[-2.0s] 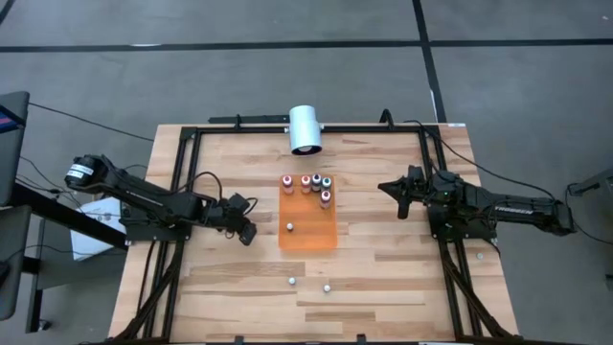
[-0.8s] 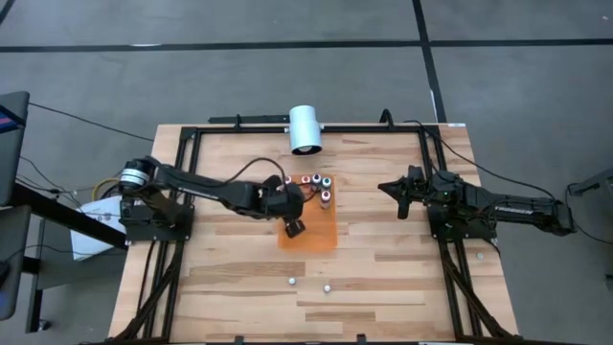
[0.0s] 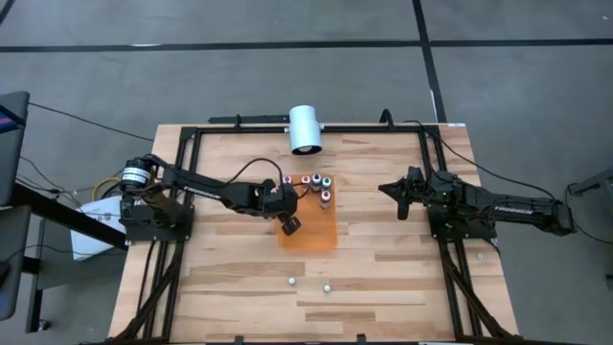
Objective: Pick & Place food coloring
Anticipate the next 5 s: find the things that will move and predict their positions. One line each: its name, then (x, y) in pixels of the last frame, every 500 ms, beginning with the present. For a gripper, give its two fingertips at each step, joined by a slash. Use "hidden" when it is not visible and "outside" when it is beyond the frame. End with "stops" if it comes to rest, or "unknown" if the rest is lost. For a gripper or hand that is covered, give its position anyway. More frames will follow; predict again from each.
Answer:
robot's left gripper: (293, 206)/(295, 209) (295, 207)/(297, 210) (295, 211)/(297, 214) (294, 208)/(296, 211) (294, 209)/(296, 212) (294, 207)/(297, 213) (292, 202)/(296, 208) (280, 249)/(286, 254) (285, 268)/(291, 273) (297, 278)/(304, 282) (292, 283)/(300, 285)
robot's right gripper: (378, 187)/(378, 187) (378, 187)/(378, 187) (378, 187)/(378, 187) (379, 187)/(379, 187) (379, 187)/(379, 187) (379, 187)/(379, 187) (379, 188)/(379, 188) (379, 188)/(379, 188) (379, 194)/(379, 194) (378, 201)/(378, 201) (379, 204)/(379, 204)

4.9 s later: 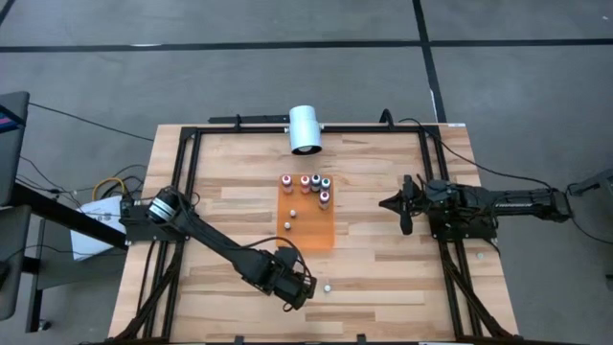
robot's left gripper: (293, 281)/(300, 283) (291, 279)/(298, 281) (289, 280)/(297, 282) (289, 278)/(297, 280) (290, 280)/(297, 282) (290, 279)/(297, 281) (292, 280)/(296, 281) (295, 276)/(299, 277) (297, 251)/(301, 252) (302, 221)/(306, 223) (303, 216)/(306, 217)

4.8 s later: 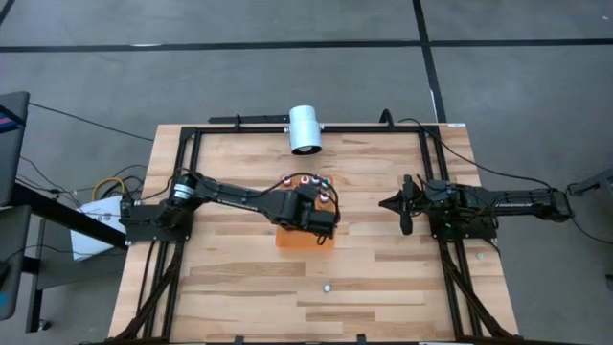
robot's left gripper: (303, 212)/(307, 214) (308, 224)/(312, 225) (300, 224)/(304, 226) (304, 224)/(308, 225) (303, 224)/(308, 226) (305, 221)/(313, 225) (300, 207)/(310, 212) (291, 214)/(300, 220) (292, 204)/(301, 211) (279, 187)/(287, 194) (254, 189)/(262, 195)

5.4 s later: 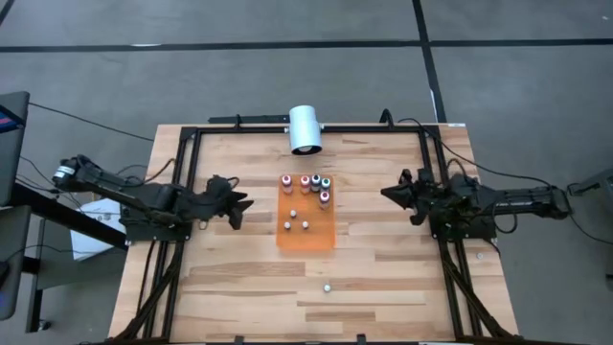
robot's left gripper: (249, 195)/(254, 201) (243, 191)/(246, 198) (241, 193)/(243, 200) (241, 196)/(243, 204) (241, 198)/(243, 206) (241, 200)/(243, 208) stops
robot's right gripper: (380, 192)/(380, 192) (370, 198)/(370, 198) (343, 229)/(343, 229) (330, 259)/(330, 259) (328, 271)/(327, 267) (336, 286)/(332, 277) (328, 287)/(324, 278) (331, 292)/(327, 283) stops

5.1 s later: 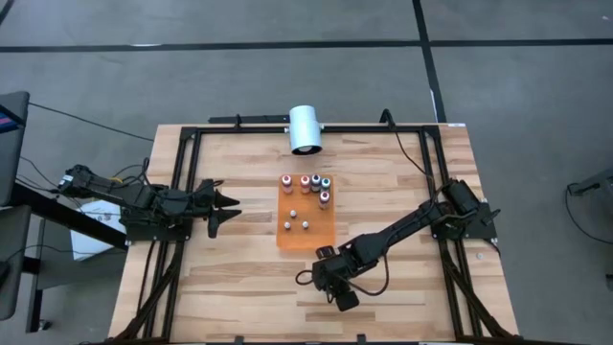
robot's left gripper: (241, 203)/(242, 211) (241, 203)/(242, 211) (241, 203)/(242, 211) (241, 203)/(242, 211) (241, 203)/(242, 211) (241, 203)/(242, 211) (240, 202)/(242, 210) (240, 202)/(242, 210) (241, 203)/(242, 211) (243, 211)/(241, 222) (233, 211)/(230, 222)
robot's right gripper: (327, 293)/(323, 284) (327, 291)/(323, 283) (326, 290)/(324, 284) (324, 287)/(323, 284) (314, 277)/(313, 273) (317, 255)/(316, 252) (314, 230)/(314, 227) (316, 223)/(316, 219) (319, 222)/(319, 219) (315, 222)/(315, 219) (314, 219)/(315, 216)

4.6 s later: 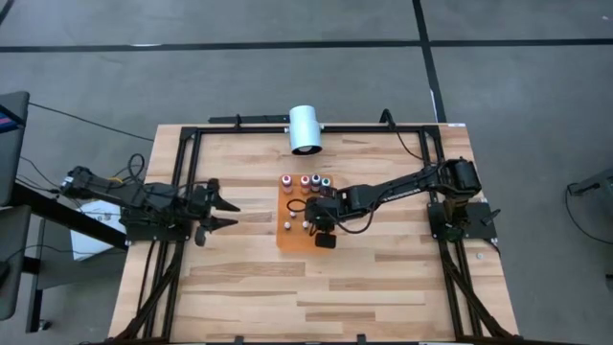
robot's left gripper: (241, 211)/(239, 221) (234, 214)/(230, 224) (236, 221)/(232, 231) stops
robot's right gripper: (315, 222)/(315, 219) (314, 219)/(315, 216) (312, 218)/(313, 215) (314, 222)/(314, 219) (314, 226)/(315, 223) (315, 226)/(316, 222) (315, 230)/(316, 222) (319, 227)/(321, 217) (321, 224)/(321, 216) (325, 212)/(326, 203) (355, 210)/(357, 202)

